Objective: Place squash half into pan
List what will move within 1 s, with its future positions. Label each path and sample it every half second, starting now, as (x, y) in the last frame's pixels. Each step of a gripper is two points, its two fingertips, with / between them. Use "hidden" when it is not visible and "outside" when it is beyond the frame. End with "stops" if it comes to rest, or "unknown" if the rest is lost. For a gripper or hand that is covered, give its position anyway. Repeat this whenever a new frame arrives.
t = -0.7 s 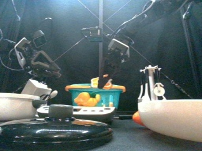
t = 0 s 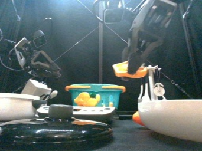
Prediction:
orange squash half: (130, 70) (182, 68) (178, 94)
right gripper: (131, 74)/(125, 80) (197, 73)/(175, 88) (194, 97)/(167, 101)

